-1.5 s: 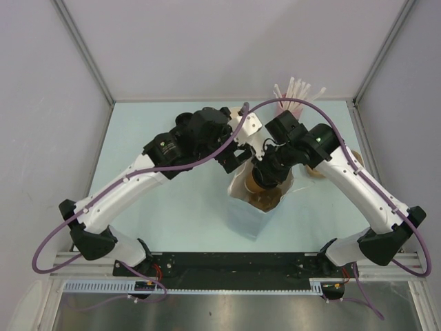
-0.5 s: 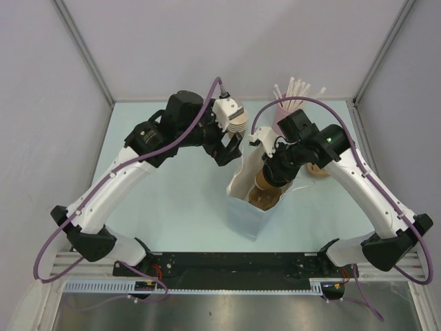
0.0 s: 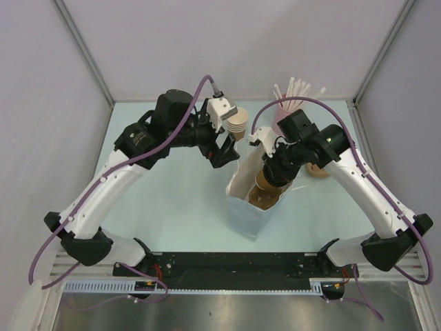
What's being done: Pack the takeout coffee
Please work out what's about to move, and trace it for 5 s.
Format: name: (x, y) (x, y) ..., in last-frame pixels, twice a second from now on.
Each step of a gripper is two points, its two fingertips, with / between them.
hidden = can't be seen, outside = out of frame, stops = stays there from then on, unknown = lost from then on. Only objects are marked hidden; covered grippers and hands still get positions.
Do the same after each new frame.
light blue paper bag: (257, 194) (256, 193) (255, 192) (255, 191) (256, 190) (257, 188) (256, 188) (256, 188) (255, 187) (257, 187) (274, 191)
brown coffee cup with black lid: (269, 177) (269, 181) (270, 186) (270, 189) (271, 190) (271, 189) (269, 188) (267, 187) (266, 186) (269, 184) (285, 182)
robot's left gripper: (225, 132)/(239, 155) (232, 138)/(239, 147) (230, 136)/(230, 136) (225, 131)/(225, 131) (223, 130)/(223, 130) (219, 128)/(219, 128) (219, 128)/(219, 128) (219, 128)/(219, 128) (219, 127)/(219, 127) (217, 126)/(220, 128) (208, 119)/(230, 136)
robot's right gripper: (275, 178)/(275, 178) (275, 180)/(275, 180) (274, 185)/(274, 185) (276, 188)/(276, 188) (276, 190)/(276, 190) (276, 190)/(276, 190) (273, 189)/(273, 189) (270, 189)/(270, 189) (269, 190)/(271, 186) (268, 192)/(278, 173) (273, 181)/(285, 159)

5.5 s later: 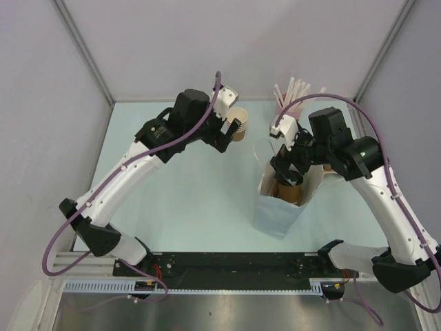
light blue paper bag: (285, 194) (287, 192) (287, 192) (277, 189) (256, 181) (243, 178) (229, 175) (226, 174) stops
brown coffee cup with black lid: (289, 187) (290, 187) (290, 187) (279, 183) (255, 175) (245, 172) (234, 168) stops
brown pulp cup carrier: (284, 197) (284, 197) (284, 197) (273, 193) (250, 185) (240, 182) (231, 179) stops
robot's left gripper: (210, 120)/(232, 137) (226, 127)/(243, 148) (254, 135)/(266, 156) (263, 146)/(263, 147) (235, 134)/(235, 134) (217, 130)/(221, 134) (184, 119)/(206, 138) (167, 120)/(192, 135) (156, 124)/(181, 137) (153, 125)/(178, 137) (149, 125)/(174, 136)
robot's right gripper: (275, 175)/(288, 151) (289, 155)/(309, 131) (308, 149)/(335, 129) (307, 150)/(333, 131) (305, 149)/(331, 129) (300, 146)/(325, 127) (308, 128)/(337, 116) (328, 108)/(351, 108) (315, 97)/(331, 99) (314, 97)/(323, 99) (317, 96)/(318, 96)

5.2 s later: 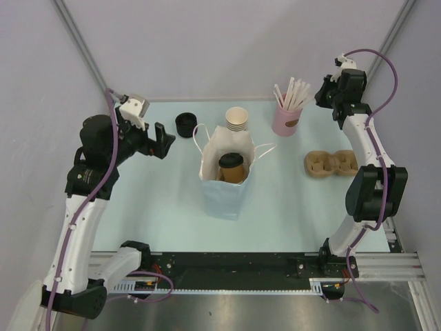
white wrapped straw: (305, 104) (305, 103) (305, 102) (306, 96) (300, 77) (262, 109) (230, 152) (227, 171) (229, 174) (217, 175) (218, 171)
robot's right gripper: (317, 96)/(317, 96) (315, 94)/(323, 95) (318, 92)/(318, 92) (323, 77)/(323, 77) (320, 67)/(320, 67) (280, 94)/(280, 94) (243, 133)/(243, 133) (231, 155)/(231, 155) (233, 159)/(233, 159) (237, 161)/(242, 151) (279, 134)/(299, 116)

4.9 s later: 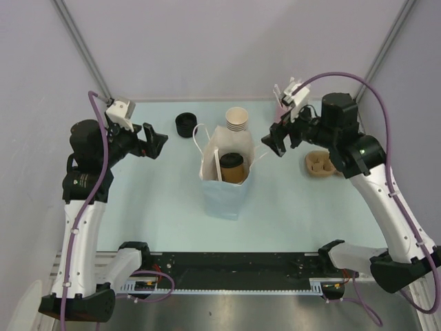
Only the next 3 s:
robot's left gripper: (142, 127)/(166, 135) (133, 121)/(160, 131) (125, 147)/(153, 156) (116, 151)/(146, 159) (61, 141)/(105, 145) (45, 147)/(95, 155) (43, 154)/(94, 163)
robot's right gripper: (262, 139)/(280, 118) (308, 140)/(333, 126) (314, 149)/(342, 139) (321, 141)/(350, 136) (355, 119)/(397, 110) (352, 131)/(393, 120) (351, 137)/(392, 123)

